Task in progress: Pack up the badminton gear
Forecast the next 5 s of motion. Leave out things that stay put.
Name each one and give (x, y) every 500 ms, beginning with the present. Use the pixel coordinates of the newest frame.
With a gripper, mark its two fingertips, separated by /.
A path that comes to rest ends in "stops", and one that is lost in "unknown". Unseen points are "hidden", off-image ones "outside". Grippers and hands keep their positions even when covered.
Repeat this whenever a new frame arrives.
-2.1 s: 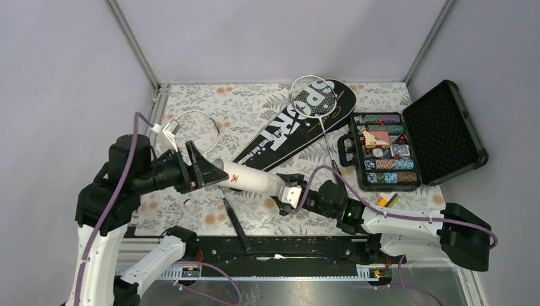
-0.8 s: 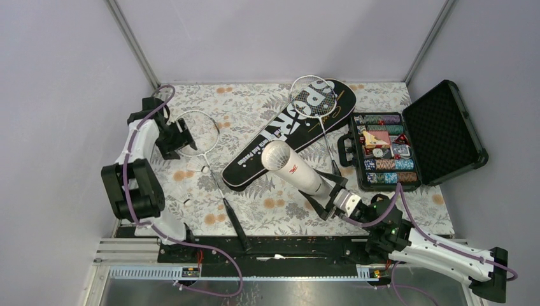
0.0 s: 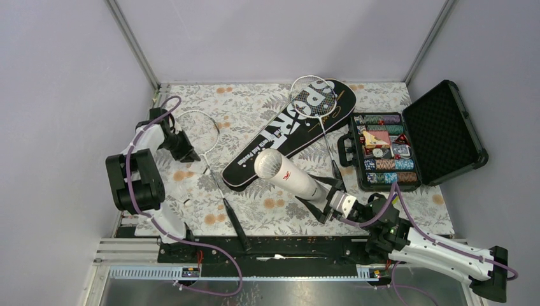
white shuttlecock tube: (294, 180) (282, 185) (276, 189) (270, 186) (267, 183) (267, 182) (267, 181) (261, 185) (258, 183) (262, 181) (267, 179)
white shuttlecock: (200, 166) (198, 157) (205, 161) (218, 169) (224, 170) (228, 170) (232, 169) hidden hidden hidden hidden
robot's left gripper: (197, 160)/(199, 159) (194, 150)/(194, 149) (200, 159)/(200, 159) (212, 160)/(212, 160) (222, 161)/(222, 161) (220, 155)/(225, 153) (216, 159)/(225, 159) (220, 167)/(229, 164) (223, 171)/(233, 168) (211, 159)/(224, 155) (187, 161)/(207, 147)
robot's right gripper: (295, 195)/(305, 175) (290, 200)/(297, 180) (292, 205)/(298, 185) (291, 202)/(297, 184) (285, 201)/(290, 182) (282, 196)/(288, 178) (285, 197)/(291, 178) (282, 201)/(287, 181) (277, 197)/(282, 178) (280, 195)/(286, 176) (285, 195)/(292, 177)

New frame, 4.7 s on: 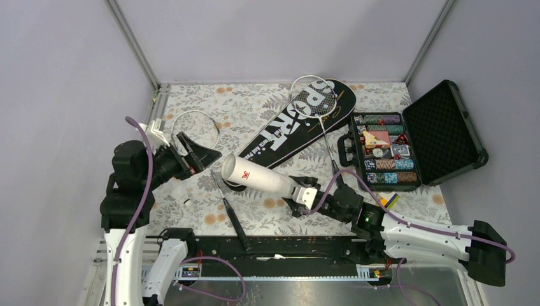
white shuttlecock tube: (263, 180) (269, 178) (271, 182) (270, 186) (270, 188) (270, 189) (271, 191) (270, 189) (270, 188) (272, 187) (275, 187)
white shuttlecock: (181, 199) (181, 199) (181, 199) (181, 199) (181, 199) (181, 199) (181, 199) (182, 172) (199, 155) (227, 153) (229, 155)
robot's left gripper: (204, 159)/(220, 152) (176, 164)/(196, 147) (162, 172)/(182, 152) (152, 186)/(167, 164) (156, 195)/(167, 173) (165, 198)/(173, 178) (171, 202)/(173, 192) (168, 172)/(169, 171) (189, 147)/(189, 147) (222, 142)/(222, 142) (219, 141)/(219, 141)
robot's right gripper: (282, 195)/(289, 177) (285, 194)/(292, 176) (285, 198)/(292, 179) (283, 201)/(289, 182) (284, 203)/(290, 184) (284, 204)/(290, 184) (284, 205)/(289, 186) (284, 207)/(289, 187) (282, 209)/(288, 189) (287, 208)/(294, 190) (289, 208)/(296, 189)

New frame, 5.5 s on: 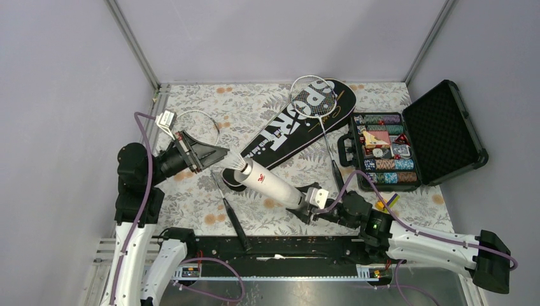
white shuttlecock: (236, 161) (234, 159) (235, 161) (236, 163) (238, 165) (239, 168) (238, 173) hidden hidden hidden hidden
robot's left gripper: (230, 149)/(230, 149) (230, 152)/(230, 152) (236, 160)/(237, 159) (231, 167)/(238, 166) (226, 167)/(235, 168) (228, 166)/(238, 165) (233, 171)/(241, 172) (238, 176)/(244, 178) (237, 174)/(243, 178) (229, 170)/(236, 177) (230, 169)/(239, 172)

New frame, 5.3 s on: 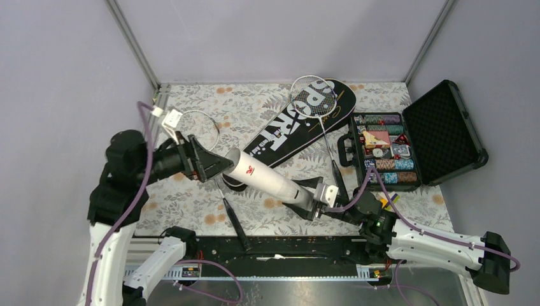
white shuttlecock tube: (273, 183) (273, 170) (265, 156) (258, 154) (248, 155) (226, 160) (211, 179) (210, 184) (216, 186) (223, 190) (222, 192)
white shuttlecock: hidden hidden hidden hidden hidden hidden (229, 150) (231, 155) (241, 158) (254, 172) (252, 173)
robot's left gripper: (219, 156)/(233, 161) (222, 142)/(235, 149) (239, 130)/(248, 136) (262, 138)/(266, 146) (255, 135)/(262, 144) (228, 145)/(240, 158) (215, 166)/(227, 180) (216, 169)/(227, 184) (223, 173)/(233, 189) (231, 177)/(239, 194) (230, 177)/(238, 194)
robot's right gripper: (282, 201)/(289, 181) (271, 189)/(280, 172) (260, 174)/(271, 160) (254, 176)/(263, 162) (273, 184)/(284, 168) (300, 194)/(311, 191) (305, 203)/(312, 201) (304, 198)/(304, 198) (308, 192)/(312, 191) (309, 200)/(313, 199) (306, 199)/(310, 198)

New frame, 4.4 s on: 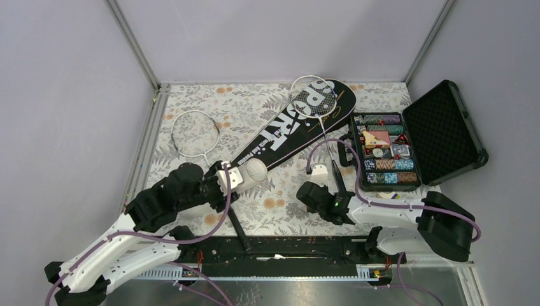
translucent round tube lid: (311, 209) (311, 209) (311, 209) hidden (304, 178) (300, 179) (281, 188) (271, 187) (270, 189) (268, 190) (267, 192)
robot's left gripper: (231, 177)/(239, 194) (230, 177)/(238, 194) (231, 178)/(239, 195) (230, 180)/(238, 197) (229, 181)/(237, 198) (233, 180)/(239, 198) (235, 185)/(239, 203) (237, 187)/(240, 206) stops
robot's right gripper: (309, 199)/(313, 199) (306, 199)/(310, 199) (303, 200)/(307, 199) (301, 199)/(303, 199) (300, 193)/(300, 193) (294, 190)/(294, 190) (281, 195)/(281, 195) (271, 197)/(271, 197) (270, 201)/(270, 201) (270, 203)/(270, 203) (268, 205)/(268, 205)

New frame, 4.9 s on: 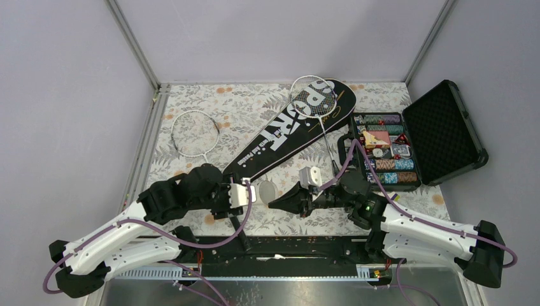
white shuttlecock tube: (221, 199) (221, 199) (220, 200) (219, 201) (219, 202) (219, 202) (220, 202) (224, 194) (221, 162) (183, 172) (176, 178)
translucent round tube lid: (267, 192) (267, 194) (264, 196) (262, 197) (260, 198) (260, 196) (260, 195) (258, 172) (242, 116) hidden hidden
robot's left gripper: (235, 188)/(237, 207) (235, 189)/(237, 208) (234, 191)/(235, 209) (233, 191)/(235, 210) (232, 190)/(233, 209) (235, 189)/(237, 208) (230, 194)/(233, 213) (231, 184)/(238, 202) (223, 144)/(240, 155) (168, 142)/(185, 140) (162, 160)/(176, 155)
robot's right gripper: (268, 205)/(268, 205) (266, 206)/(266, 206) (264, 208)/(264, 208) (261, 208)/(261, 208) (258, 209)/(258, 206) (263, 194)/(263, 188) (259, 192)/(260, 187) (263, 177)/(270, 163) (314, 172)/(329, 161) (290, 188)/(306, 181) (272, 188)/(288, 182)

